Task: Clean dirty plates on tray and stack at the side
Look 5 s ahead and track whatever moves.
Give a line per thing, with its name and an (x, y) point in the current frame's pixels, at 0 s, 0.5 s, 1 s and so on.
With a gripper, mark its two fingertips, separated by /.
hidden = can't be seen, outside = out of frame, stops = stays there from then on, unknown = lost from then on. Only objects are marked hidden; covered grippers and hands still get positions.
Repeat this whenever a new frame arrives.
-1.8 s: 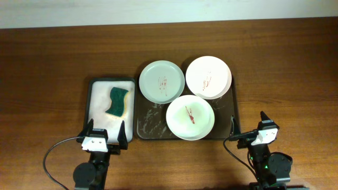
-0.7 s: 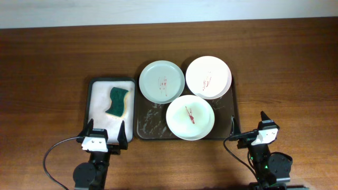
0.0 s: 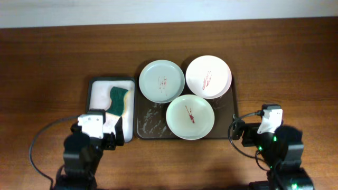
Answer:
green and yellow sponge: (117, 102) (118, 104) (119, 105) (120, 109) (122, 115) (122, 116) (173, 114) (177, 115) (183, 120) (183, 118) (187, 119)
cream white plate: (190, 117) (190, 117) (190, 117) (188, 118) (185, 120) (185, 120) (184, 121) (183, 122) stops
robot's left gripper: (91, 117)/(120, 118) (101, 90)/(127, 91) (119, 101)/(119, 101) (122, 109)/(122, 109) (122, 112)/(122, 112) (122, 112)/(122, 112) (179, 96)/(179, 96) (180, 111)/(180, 111) (181, 114)/(181, 114) (169, 115)/(169, 115) (179, 114)/(179, 114)
robot's right gripper: (234, 115)/(260, 114) (225, 104)/(250, 104) (223, 105)/(248, 105) (211, 118)/(218, 118) (208, 120)/(208, 120) (207, 121)/(209, 121) (205, 121)/(205, 121) stops

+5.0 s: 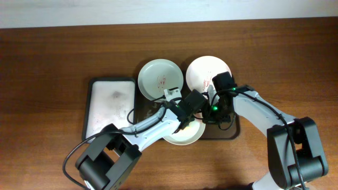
green and yellow sponge: (187, 119) (184, 124) (172, 124) (160, 125) (148, 121) (135, 117) (122, 113) (120, 111) (121, 110) stops
cream white plate: (182, 122) (183, 124) (182, 121) (182, 117) (185, 109) (189, 100) (193, 91) (235, 95) (277, 101) stops
pale green plate: (161, 80) (161, 80) (160, 79) (159, 78) (158, 78) (158, 79) (158, 80) (158, 80) (158, 80) (158, 81) (162, 92)
pale pink plate: (209, 78) (209, 78) (209, 78) (209, 78) (209, 78) (209, 79) (209, 80) (209, 80) (209, 80) (210, 80) (214, 83)
robot's left gripper: (179, 114)/(179, 114) (178, 119)/(178, 119) (187, 120)/(187, 120) (166, 116)/(166, 116) (114, 107)/(114, 107) (117, 109)/(117, 109) (117, 109)/(117, 109) (120, 106)/(120, 106) stops
robot's right gripper: (204, 121)/(204, 121) (204, 121)/(205, 121) (204, 122)/(205, 122) (202, 121)/(207, 122) (200, 121)/(200, 121) (214, 110)/(214, 110) (216, 94)/(216, 93) (284, 101)/(284, 102) (248, 78)/(261, 83) (169, 72)/(181, 66) (182, 81)/(182, 81)

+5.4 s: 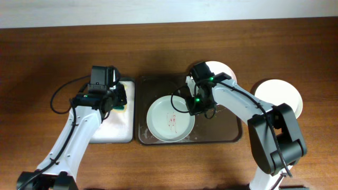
green and yellow sponge: (120, 99) (106, 66) (117, 86) (165, 112) (170, 116) (165, 114) (162, 111) (160, 109) (137, 110) (120, 112) (119, 112)
pale green plate: (171, 119) (170, 119) (170, 118) (170, 115) (170, 112) (171, 113) (171, 114) (171, 114) (177, 107) (180, 96) (191, 86)
robot's left gripper: (117, 94)/(117, 94) (100, 66)/(100, 66) (110, 104)/(110, 104) (167, 111)/(167, 111) (171, 111)/(171, 111) (151, 104)/(151, 104) (168, 116)/(168, 116) (153, 103)/(153, 103) (118, 103)/(118, 103) (117, 114)/(120, 113) (118, 114)/(119, 114)
robot's right gripper: (191, 111)/(191, 111) (190, 110)/(190, 110) (190, 110)/(190, 110) (190, 110)/(190, 110) (192, 114)/(192, 114) (193, 116)/(193, 116) (194, 116)/(195, 116) (192, 116)/(196, 116) (191, 113)/(191, 113) (213, 90)/(213, 90) (200, 85)/(200, 85)

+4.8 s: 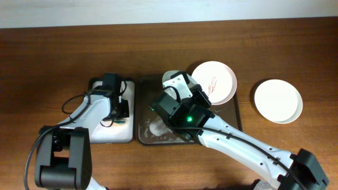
green and yellow sponge: (119, 112) (119, 112) (119, 112) (119, 112) (119, 112) (117, 101) (114, 90) (109, 80) (114, 98) (154, 104) (170, 110)
pale green plate: (180, 85) (208, 86) (243, 93) (278, 101) stops
pale pink plate: (214, 83) (214, 83) (214, 83) (214, 83) (203, 92) (183, 107) (175, 114) (175, 114) (175, 114) (174, 114) (174, 103)
robot's left gripper: (118, 114)/(119, 114) (118, 114)/(119, 114) (118, 114)/(119, 114) (112, 115)/(125, 113) (112, 115)/(125, 113) (117, 110)/(117, 110) (112, 94)/(113, 94) (108, 88)/(108, 88) (108, 89)/(108, 89) (152, 102)/(152, 102) (173, 110)/(173, 110)
robot's right gripper: (199, 86)/(199, 86) (229, 87)/(229, 87) (303, 113)/(304, 115) (230, 74)/(241, 75) (232, 81)/(232, 81) (196, 109)/(196, 109) (195, 109)/(196, 109) (195, 109)/(195, 109) (195, 109)/(195, 109) (195, 108)/(195, 108) (193, 101)/(194, 101)

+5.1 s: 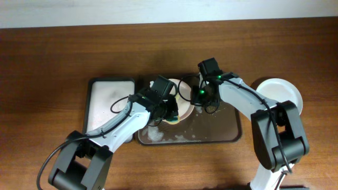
green and yellow sponge: (171, 111) (169, 108) (169, 108) (175, 104) (177, 107) (170, 106) (151, 105) (132, 104) (121, 104) stops
pale pink plate: (174, 100) (177, 104) (177, 106) (179, 108) (175, 113) (173, 118) (184, 101) (195, 85) (211, 76) (237, 78) (261, 83)
robot's left gripper: (173, 110)/(173, 110) (171, 105)/(172, 105) (165, 107)/(165, 107) (173, 102)/(173, 102) (178, 104)/(178, 104) (167, 103)/(167, 103) (122, 101)/(122, 101) (118, 107)/(119, 107) (112, 104)/(127, 104) (101, 100)/(127, 99) (101, 100)/(127, 100)
robot's right gripper: (194, 102)/(194, 102) (197, 109)/(198, 109) (198, 111)/(199, 111) (200, 110)/(200, 110) (193, 103)/(193, 103) (191, 108)/(191, 108) (194, 113)/(194, 113) (229, 85)/(229, 85) (222, 76)/(222, 76) (218, 77)/(218, 77) (293, 96)/(293, 96)

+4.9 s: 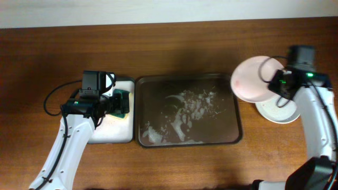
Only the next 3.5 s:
pale pink plate: (257, 79) (275, 97) (279, 101) stops
robot's left gripper: (101, 100)/(126, 100) (101, 99)/(127, 99) (96, 134)/(123, 127) (91, 137)/(120, 133) (91, 137)/(119, 134) (91, 137)/(119, 134) (87, 123)/(114, 121) (90, 121)/(118, 121)
robot's right gripper: (277, 87)/(278, 87) (266, 89)/(279, 100) (225, 116)/(250, 116) (236, 124)/(265, 120) (234, 113)/(263, 107) (234, 116)/(261, 113) stops

